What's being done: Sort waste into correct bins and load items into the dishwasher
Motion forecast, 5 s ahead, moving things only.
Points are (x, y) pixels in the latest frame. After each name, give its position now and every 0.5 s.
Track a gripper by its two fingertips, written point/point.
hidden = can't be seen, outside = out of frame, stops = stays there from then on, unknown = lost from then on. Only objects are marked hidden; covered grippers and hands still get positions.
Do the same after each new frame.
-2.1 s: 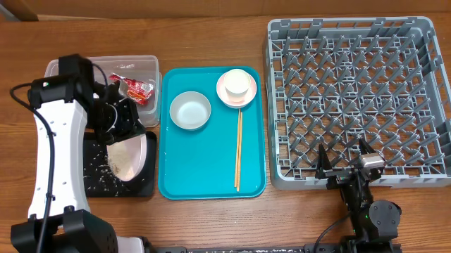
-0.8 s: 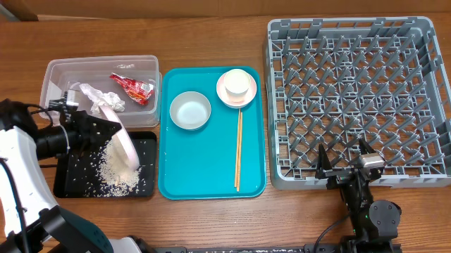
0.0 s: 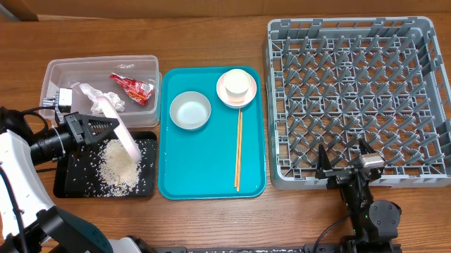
large pink plate: (119, 129) (121, 129) (121, 128) (122, 128) (123, 127) (149, 105) (196, 66) (254, 37) (303, 23) (322, 38) (325, 68)
robot's left gripper: (117, 121)/(117, 121) (119, 121)/(119, 121) (119, 120)/(119, 120) (119, 121)/(119, 121) (119, 120)/(119, 120) (135, 103)/(135, 103) (187, 67)/(187, 67) (257, 34)/(257, 34) (317, 5)/(317, 5) (328, 37)/(328, 37) (327, 59)/(327, 59)

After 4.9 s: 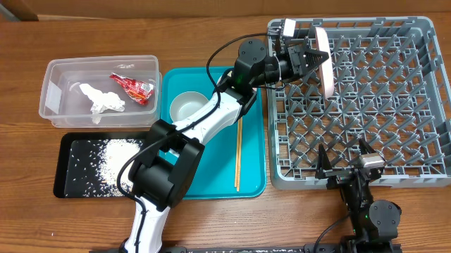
large pink plate: (324, 62) (328, 91) (331, 96) stops
robot's left gripper: (327, 57)/(327, 57) (332, 74)/(338, 72) (327, 57)/(333, 56) (236, 14)/(238, 7) (173, 42)/(180, 26) (114, 89)/(146, 68) (107, 98)/(139, 77) stops
robot's right gripper: (321, 145)/(359, 139) (321, 145)/(359, 139) (321, 145)/(359, 139) (321, 145)/(359, 139) (321, 145)/(359, 139) (321, 145)/(359, 139) (319, 145)/(356, 138) (337, 135)/(380, 126) (295, 102)/(322, 97) (267, 127)/(267, 127) (247, 141)/(250, 141)

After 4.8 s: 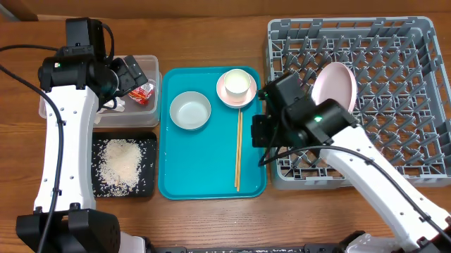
robot's right gripper: (254, 135)/(254, 135) (239, 144)/(248, 143) (235, 141)/(246, 137) (219, 136)/(232, 132) (225, 133)/(240, 129) (229, 132)/(243, 130) (224, 131)/(238, 130) (225, 132)/(239, 131) (229, 135)/(241, 135) (232, 136)/(234, 136) (235, 132)/(235, 132)

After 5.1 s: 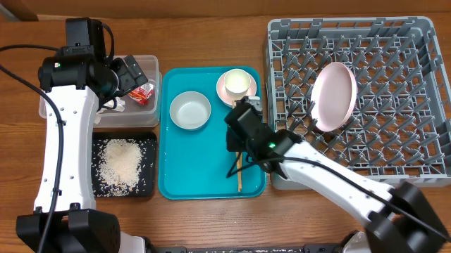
wooden chopstick: (237, 143) (262, 129) (287, 114) (287, 116) (283, 124) (280, 129) stops
robot's right gripper: (237, 131)/(237, 131) (261, 115)/(261, 114) (289, 97)/(289, 97) (286, 97)/(290, 97) (268, 103)/(278, 102) (245, 117)/(255, 117) (232, 129)/(243, 127) (236, 133)/(247, 132) (236, 130)/(247, 129) (238, 129)/(245, 129) (240, 129)/(244, 129)

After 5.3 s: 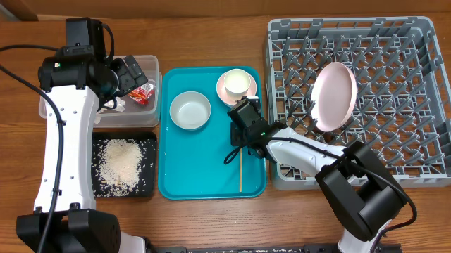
wooden chopstick: (241, 152) (244, 152) (244, 153) (244, 149) (262, 133) (281, 116) (286, 112) (285, 115) (282, 122) (279, 131) (279, 131)
robot's right gripper: (240, 129)/(243, 129) (242, 129)/(242, 129) (243, 131)/(243, 131) (239, 124)/(239, 124) (257, 101)/(257, 101) (286, 82)/(286, 82) (283, 88)/(283, 88) (283, 89)/(284, 89) (282, 91)/(286, 91) (243, 73)/(246, 72) (190, 100)/(200, 94)

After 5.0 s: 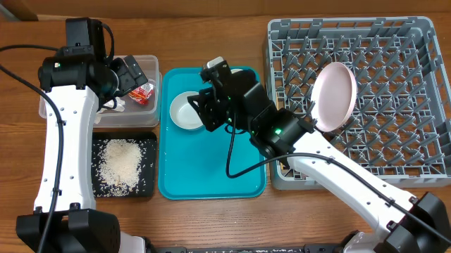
light grey bowl: (190, 110) (190, 110) (190, 110) (191, 111) (198, 117) (204, 123) (204, 123) hidden (204, 123) stops
robot's right gripper: (190, 99)/(200, 93) (176, 116)/(188, 104) (175, 132)/(188, 116) (182, 137)/(192, 124) (190, 143)/(201, 130) (208, 143)/(223, 127) (197, 136)/(210, 121) (181, 137)/(190, 126) (188, 144)/(193, 137) (193, 144)/(198, 138) (196, 144)/(199, 141)

